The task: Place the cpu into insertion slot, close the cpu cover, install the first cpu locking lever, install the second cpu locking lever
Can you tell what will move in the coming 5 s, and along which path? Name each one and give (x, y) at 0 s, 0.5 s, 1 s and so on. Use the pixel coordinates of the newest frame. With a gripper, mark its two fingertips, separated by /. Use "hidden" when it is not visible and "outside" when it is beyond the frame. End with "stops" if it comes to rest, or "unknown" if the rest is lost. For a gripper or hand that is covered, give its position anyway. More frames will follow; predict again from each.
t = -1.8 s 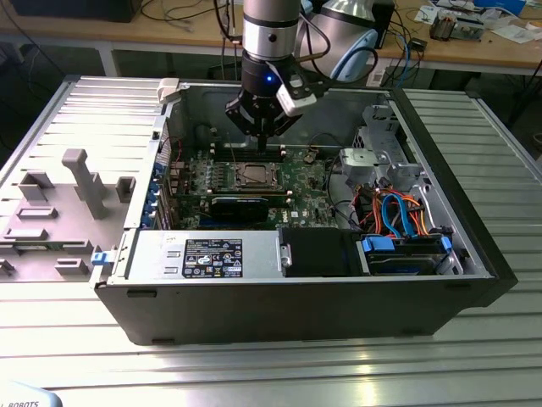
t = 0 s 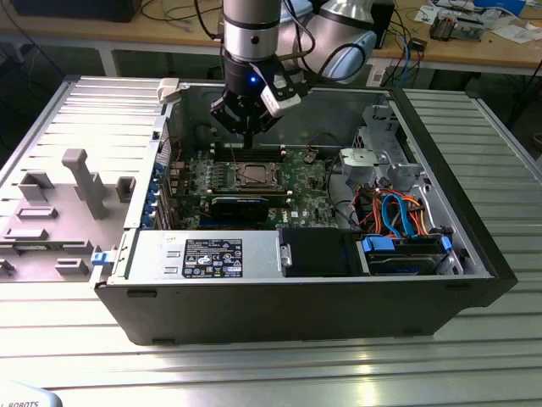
first metal CPU locking lever: (232, 149) (232, 149) (232, 149) (232, 149) (232, 149) (232, 149) (232, 149) (231, 149) (242, 152) (251, 154) (251, 154)
gripper: (249, 154)/(248, 154) (242, 154)/(242, 154) (235, 154)/(235, 154) (231, 153)/(231, 153) (230, 151)/(229, 151) (229, 147)/(228, 147) (227, 146)/(226, 146) (225, 143)/(224, 143) (221, 142)/(221, 142) (224, 144)/(224, 144) (230, 148)/(230, 148)

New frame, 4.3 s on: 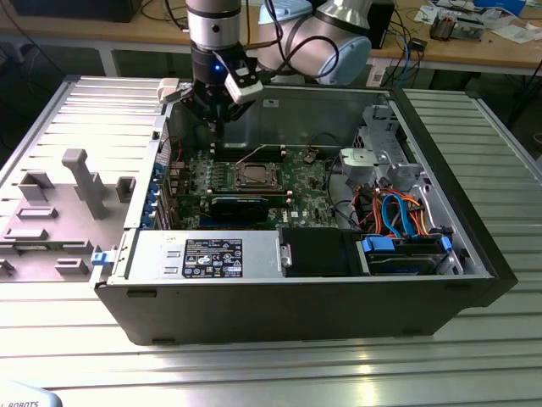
gripper: (221, 142)/(221, 142) (227, 146)/(227, 146) (235, 151)/(235, 151) (238, 155)/(238, 155) (239, 158)/(238, 158) (239, 158)/(239, 158) (241, 159)/(241, 159) (243, 160)/(242, 160) (245, 161)/(245, 161) (248, 162)/(248, 162) (251, 163)/(251, 163)

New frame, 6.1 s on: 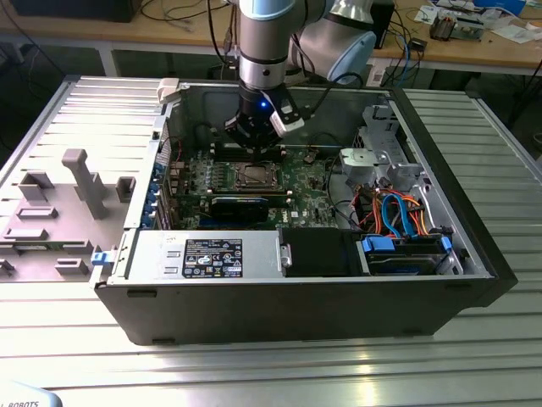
gripper: (257, 164)/(256, 164) (258, 164)/(258, 164) (261, 165)/(261, 165) (263, 165)/(262, 165) (263, 164)/(262, 164) (263, 161)/(263, 161) (263, 163)/(263, 163) (263, 168)/(263, 168) (264, 173)/(263, 173) stops

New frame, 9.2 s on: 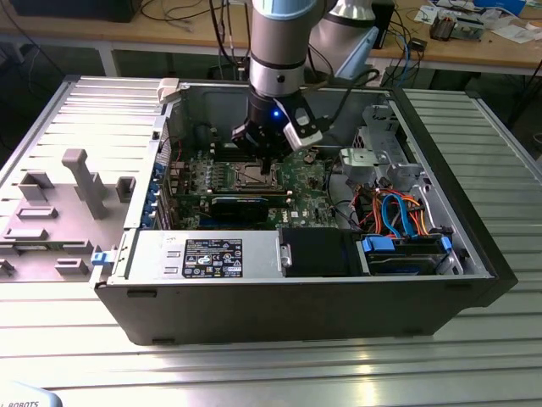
gripper: (266, 176)/(266, 176) (267, 181)/(267, 181) (266, 184)/(265, 184) (261, 184)/(261, 184) (255, 184)/(254, 184) (253, 187)/(253, 188) (250, 190)/(249, 190) (248, 190)/(248, 190) (248, 191)/(247, 191) stops

